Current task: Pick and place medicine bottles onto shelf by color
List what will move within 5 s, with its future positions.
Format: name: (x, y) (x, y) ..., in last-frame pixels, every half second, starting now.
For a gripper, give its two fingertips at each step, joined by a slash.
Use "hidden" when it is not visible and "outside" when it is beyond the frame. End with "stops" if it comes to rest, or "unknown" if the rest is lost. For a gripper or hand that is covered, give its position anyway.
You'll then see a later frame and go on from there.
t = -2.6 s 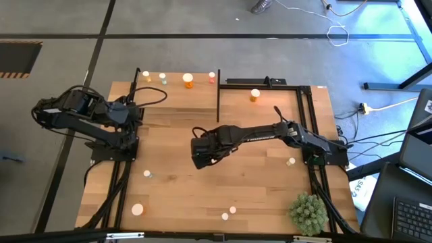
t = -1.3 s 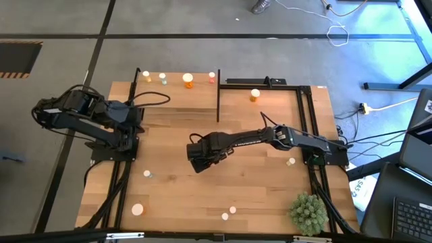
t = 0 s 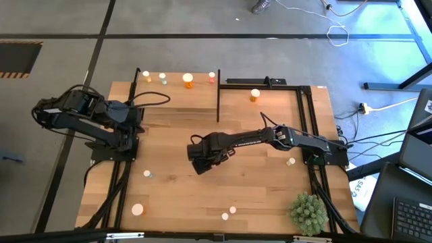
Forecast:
pink bottle with white cap: hidden hidden hidden hidden hidden hidden hidden (226, 132) (216, 108) (206, 84) hidden
robot's left gripper: (145, 132)/(145, 132) (145, 132)/(145, 132) (145, 132)/(145, 132) (145, 132)/(145, 132) (145, 132)/(145, 132) (145, 132)/(145, 132) (145, 131)/(145, 131) (148, 130)/(148, 130) (154, 121)/(154, 121) (157, 119)/(157, 119) (158, 117)/(158, 117)
robot's right gripper: (210, 166)/(218, 162) (210, 166)/(218, 162) (211, 165)/(217, 162) (212, 165)/(217, 162) (213, 168)/(218, 165) (216, 166)/(221, 162) (217, 157)/(221, 153) (218, 135)/(222, 131) (209, 104)/(212, 100) (209, 84)/(212, 81) (211, 86)/(214, 83)

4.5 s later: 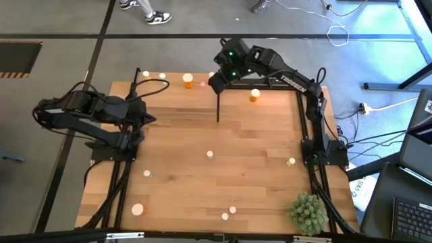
robot's right gripper: (209, 84)/(212, 81) (211, 86)/(214, 83) (212, 87)/(216, 84) (215, 93)/(218, 90) (215, 94)/(219, 91) (212, 95)/(216, 91) (212, 94)/(216, 91) (207, 97)/(211, 94) (216, 105)/(218, 101) (213, 100)/(216, 95) (213, 98)/(215, 94)

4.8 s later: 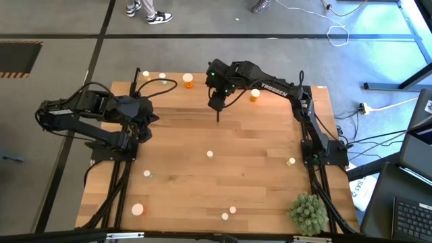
robot's left gripper: (160, 118)/(160, 118) (160, 118)/(160, 118) (160, 117)/(160, 117) (159, 115)/(160, 118) (162, 106)/(165, 113) (174, 101)/(177, 108) (189, 101)/(190, 108) (202, 104)/(203, 111) (203, 100)/(203, 107) stops
robot's right gripper: (214, 98)/(216, 93) (213, 99)/(215, 95) (213, 99)/(215, 95) (212, 98)/(215, 94) (212, 99)/(214, 94) (212, 101)/(214, 96) (210, 107)/(211, 102) (208, 109)/(209, 103) stops

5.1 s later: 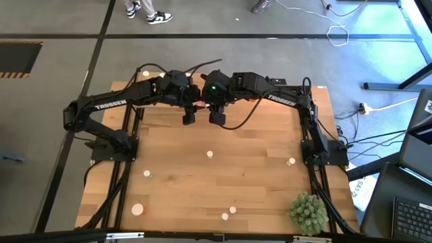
pink bottle with white cap: (202, 104) (200, 104) (200, 104) (200, 104) (203, 112) (211, 125) (217, 126) stops
robot's left gripper: (205, 102)/(205, 108) (204, 101)/(205, 107) (205, 101)/(205, 107) (205, 101)/(205, 107) (205, 101)/(205, 106) (205, 101)/(205, 105) (200, 101)/(201, 104) (185, 98)/(185, 101) (180, 104)/(181, 106) stops
robot's right gripper: (207, 109)/(207, 103) (205, 108)/(205, 102) (205, 108)/(206, 102) (205, 108)/(206, 102) (206, 107)/(207, 99) (206, 105)/(207, 97) (213, 111)/(214, 103) (220, 125)/(220, 117) (222, 133)/(222, 127) (228, 136)/(228, 129) (224, 133)/(224, 126)

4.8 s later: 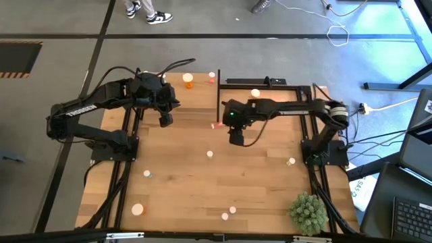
robot's right gripper: (228, 133)/(229, 127) (222, 131)/(222, 124) (221, 130)/(221, 123) (221, 129)/(221, 122) (221, 127)/(221, 120) (221, 129)/(221, 122) (219, 131)/(220, 125) (217, 129)/(219, 123) stops

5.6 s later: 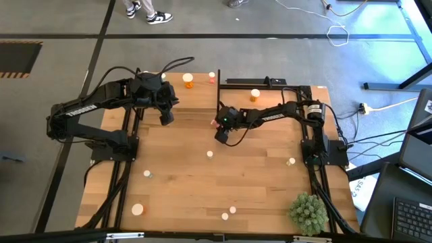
pink bottle with white cap: (216, 125) (216, 125) (216, 126) (214, 125) (211, 125) (205, 108) (202, 101) (201, 98) (200, 99) (199, 102) (199, 103)
robot's left gripper: (179, 100)/(179, 102) (179, 100)/(179, 102) (179, 100)/(179, 102) (178, 100)/(179, 102) (177, 101)/(178, 103) (178, 101)/(178, 103) (178, 101)/(178, 103) (178, 100)/(178, 102) (177, 92)/(178, 93) (178, 85)/(179, 89) (181, 85)/(183, 91)
robot's right gripper: (217, 128)/(220, 123) (216, 127)/(219, 122) (216, 127)/(218, 124) (216, 129)/(218, 125) (212, 128)/(213, 124) (204, 115)/(205, 111) (203, 97)/(206, 94) (201, 99)/(204, 96) (200, 102)/(203, 98) (199, 106)/(202, 102) (199, 106)/(202, 102)

